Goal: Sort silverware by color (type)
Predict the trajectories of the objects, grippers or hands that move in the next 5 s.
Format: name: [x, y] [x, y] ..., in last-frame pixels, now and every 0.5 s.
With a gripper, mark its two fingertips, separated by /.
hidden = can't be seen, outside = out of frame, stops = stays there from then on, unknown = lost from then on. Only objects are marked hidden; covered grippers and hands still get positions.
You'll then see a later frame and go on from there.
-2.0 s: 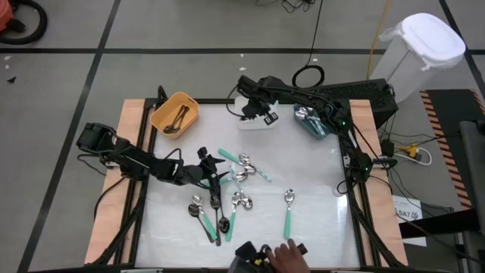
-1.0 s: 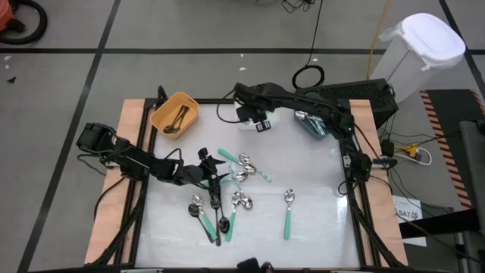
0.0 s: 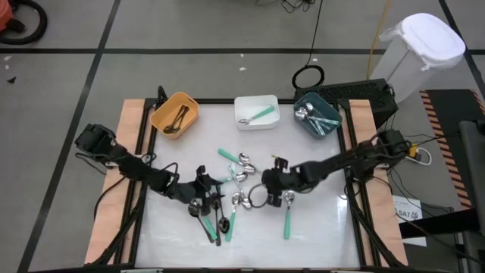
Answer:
green-handled spoon: [288, 214] hidden hidden [288, 214] hidden hidden hidden [290, 194] [292, 172] [293, 163] [295, 163]
robot's left gripper: [224, 184]/[225, 196] [222, 183]/[224, 195] [220, 187]/[222, 199] [214, 198]/[215, 210] [216, 190]/[219, 202] [228, 176]/[230, 188] [230, 169]/[233, 181] [231, 155]/[235, 165] [236, 143]/[239, 153] [254, 141]/[257, 150] [252, 131]/[256, 140]
robot's right gripper: [263, 186]/[265, 179] [257, 195]/[259, 188] [268, 215]/[271, 208] [285, 213]/[290, 209] [284, 214]/[289, 210] [284, 214]/[289, 209] [286, 209]/[287, 208] [288, 193]/[288, 192] [285, 167]/[286, 166] [286, 156]/[287, 154] [290, 158]/[291, 156]

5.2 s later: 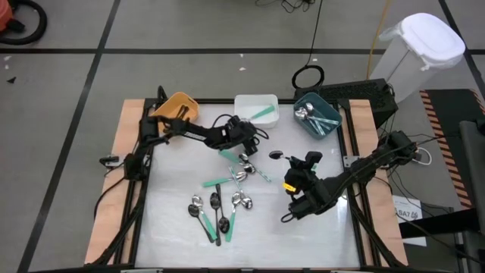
green-handled spoon: [296, 163] [296, 163] [297, 163] [297, 164] [293, 166] [274, 171] [271, 171] [266, 173] [263, 172] [260, 172] [258, 171]
robot's left gripper: [249, 128]/[254, 136] [244, 124]/[250, 133] [247, 127]/[253, 136] [253, 143]/[256, 153] [233, 147]/[236, 157] [237, 152]/[239, 162] [233, 151]/[238, 159] [227, 154]/[236, 165] [228, 156]/[236, 165] [229, 160]/[235, 166] [237, 162]/[244, 169]
robot's right gripper: [291, 158]/[292, 156] [291, 158]/[292, 156] [291, 159]/[292, 157] [292, 159]/[293, 158] [290, 164]/[291, 162] [269, 165]/[269, 164] [266, 167]/[267, 165] [260, 171]/[261, 169] [259, 169]/[259, 167] [254, 170]/[255, 168] [252, 169]/[253, 167]

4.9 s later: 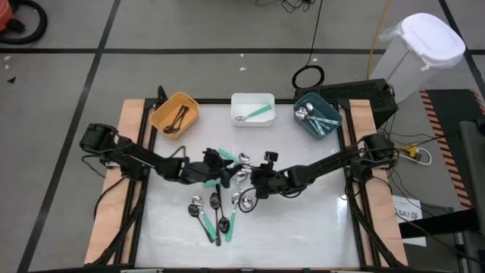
green-handled spoon: [258, 171] [258, 171] [258, 173] [258, 174] [258, 175] [258, 175] [258, 174] [258, 175] [259, 154] [260, 133] [261, 111]
robot's left gripper: [234, 161]/[241, 167] [240, 163]/[247, 170] [241, 166]/[243, 169] [242, 167]/[242, 168] [248, 173]/[248, 173] [248, 172]/[248, 172] [247, 172]/[247, 172] [246, 173]/[248, 175] [233, 157]/[239, 169] [232, 155]/[236, 168] [238, 161]/[237, 175]
robot's right gripper: [253, 169]/[254, 167] [256, 169]/[256, 167] [257, 169]/[257, 167] [257, 171]/[257, 167] [269, 178]/[271, 170] [280, 180]/[281, 173] [281, 176]/[281, 173] [281, 174]/[281, 171] [284, 165]/[284, 162] [280, 140]/[280, 137] [272, 121]/[272, 118]

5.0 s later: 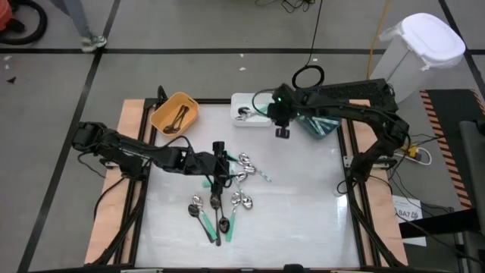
robot's left gripper: [238, 161]/[237, 175] [235, 160]/[235, 173] [231, 153]/[231, 166] [232, 154]/[232, 166] [232, 154]/[232, 166] [232, 154]/[232, 166] [232, 154]/[232, 166] [230, 155]/[230, 167] [230, 161]/[230, 174] [234, 173]/[234, 185] [234, 178]/[234, 190]
robot's right gripper: [272, 121]/[272, 118] [264, 116]/[265, 113] [268, 114]/[269, 111] [264, 112]/[265, 109] [266, 111]/[267, 109] [266, 113]/[267, 110] [264, 115]/[266, 107] [259, 127]/[260, 118] [261, 170]/[262, 162] [262, 175]/[264, 167] [258, 176]/[260, 169]

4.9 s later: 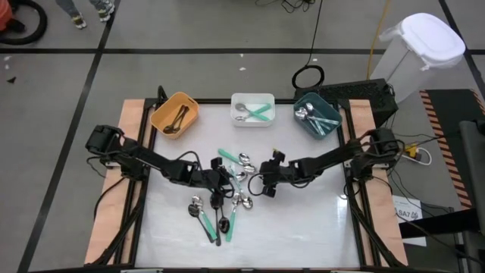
spoon with patterned light-blue handle: [255, 168] [255, 168] [258, 166] [263, 159] [271, 145] [279, 137] [280, 134] [282, 132] [289, 127] [300, 121] [311, 114]
green-handled spoon: [236, 161] [236, 161] [231, 168] [228, 174] [227, 179] stops
robot's left gripper: [234, 177]/[234, 190] [234, 179]/[234, 192] [234, 179]/[234, 192] [235, 179]/[234, 192] [238, 170]/[238, 183] [238, 163]/[240, 175] [238, 160]/[241, 172] stops
robot's right gripper: [258, 176]/[261, 168] [258, 175]/[260, 170] [263, 169]/[263, 168] [268, 160]/[269, 160] [276, 146]/[277, 145] [284, 137]/[285, 136] [287, 134]/[287, 134] [287, 135]/[287, 134] [291, 127]/[291, 126] [300, 115]/[300, 114] [311, 114]/[311, 113]

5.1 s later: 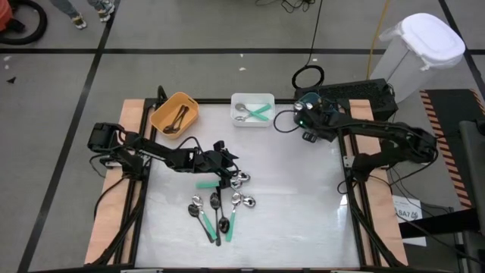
robot's left gripper: [238, 158]/[240, 170] [238, 158]/[240, 170] [238, 158]/[241, 170] [239, 158]/[241, 170] [239, 158]/[241, 170] [235, 157]/[240, 168] [230, 172]/[233, 184] [223, 173]/[227, 185] [224, 169]/[226, 181] [225, 163]/[227, 175] [229, 167]/[229, 176]
robot's right gripper: [314, 114]/[314, 114] [318, 117]/[319, 116] [317, 116]/[317, 116] [318, 118]/[320, 115] [307, 118]/[311, 113] [280, 155]/[281, 147] [272, 173]/[272, 166] [260, 197]/[259, 189] [259, 208]/[258, 199] [261, 212]/[260, 204] [262, 213]/[261, 205]

